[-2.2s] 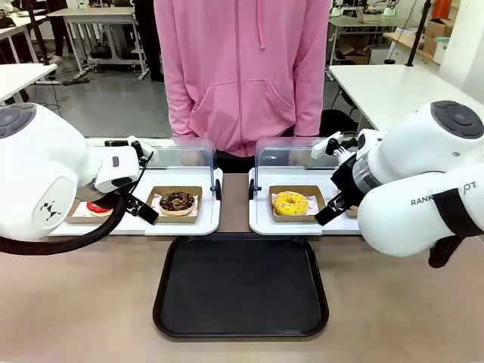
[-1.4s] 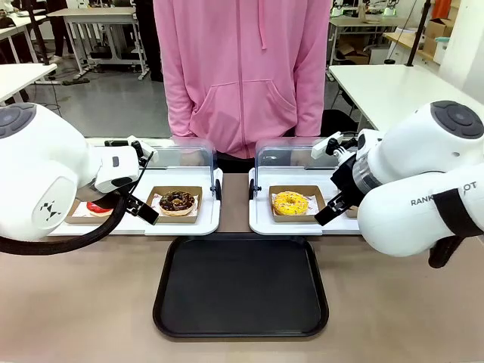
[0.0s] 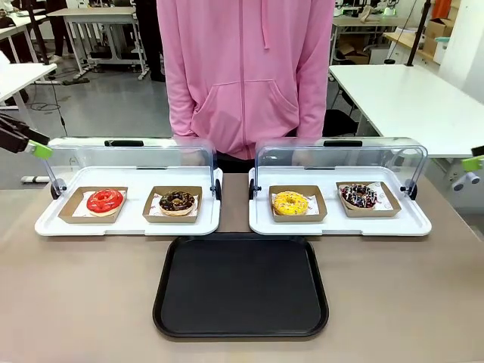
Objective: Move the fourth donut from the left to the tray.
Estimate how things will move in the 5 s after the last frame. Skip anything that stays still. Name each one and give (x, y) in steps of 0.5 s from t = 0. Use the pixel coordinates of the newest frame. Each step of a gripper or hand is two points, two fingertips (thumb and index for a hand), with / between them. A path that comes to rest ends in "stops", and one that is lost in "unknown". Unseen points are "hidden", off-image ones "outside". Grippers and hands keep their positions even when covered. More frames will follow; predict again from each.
robot's left gripper: (54, 159)/(52, 146) (42, 154)/(44, 142) (54, 149)/(56, 136) (56, 151)/(60, 137) stops
robot's right gripper: (469, 156)/(459, 166) outside outside outside stops

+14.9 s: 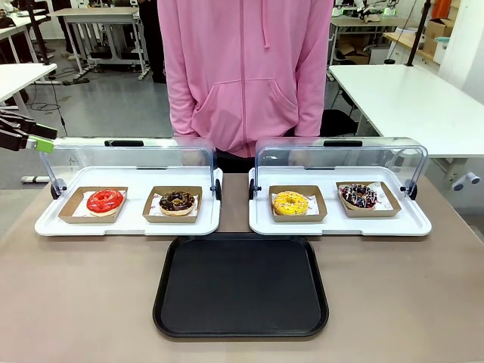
human hand on the right: (292, 163)/(298, 172) (292, 163)/(298, 172) (291, 163)/(297, 172) (291, 163)/(297, 172) (291, 163)/(297, 172) (291, 163)/(297, 172) (291, 163)/(297, 172) (291, 163)/(297, 172) (291, 163)/(297, 172) (308, 149)/(313, 158) (325, 135)/(328, 145)

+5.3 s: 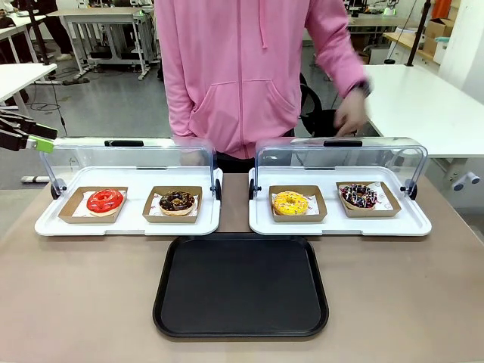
human hand on the left: (200, 163)/(194, 172) (197, 163)/(191, 172) (190, 163)/(185, 172) (175, 163)/(170, 172) (176, 163)/(170, 172) (191, 163)/(186, 172) (201, 163)/(195, 172) stops
human hand on the right: (335, 126)/(337, 137) (364, 121)/(368, 138) (375, 123)/(379, 142) stops
robot's right gripper: outside outside outside outside outside outside (445, 161)/(446, 184) (413, 185)/(419, 214) (415, 183)/(421, 213) (409, 187)/(415, 216) (394, 193)/(402, 221)

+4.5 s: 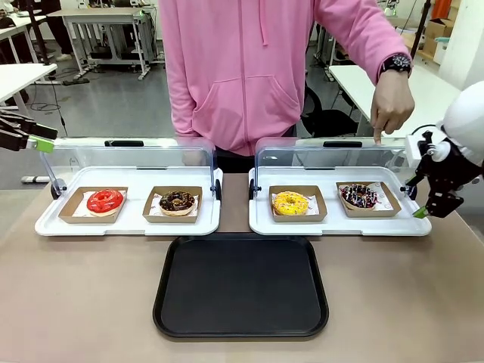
white-drizzled chocolate donut in cardboard box: (368, 199) (368, 199) (368, 199) (368, 199) (368, 199) (368, 196) (367, 196) (366, 189) (361, 184) (340, 190) (327, 193)
human hand on the right: (373, 126)/(377, 144) (373, 126)/(377, 144) (373, 126)/(377, 144) (373, 126)/(377, 144) (373, 126)/(377, 144) (373, 126)/(377, 144) (311, 132)/(313, 143) (294, 151)/(298, 160) (288, 161)/(293, 171) stops
robot's right gripper: (409, 187)/(415, 216) (394, 193)/(402, 221) (382, 197)/(391, 224) (383, 206)/(388, 219) (386, 212)/(388, 215) (387, 215)/(387, 216) (387, 214)/(388, 215) (387, 209)/(388, 210) (382, 203)/(382, 203) (363, 216)/(363, 217) (358, 216)/(358, 217)

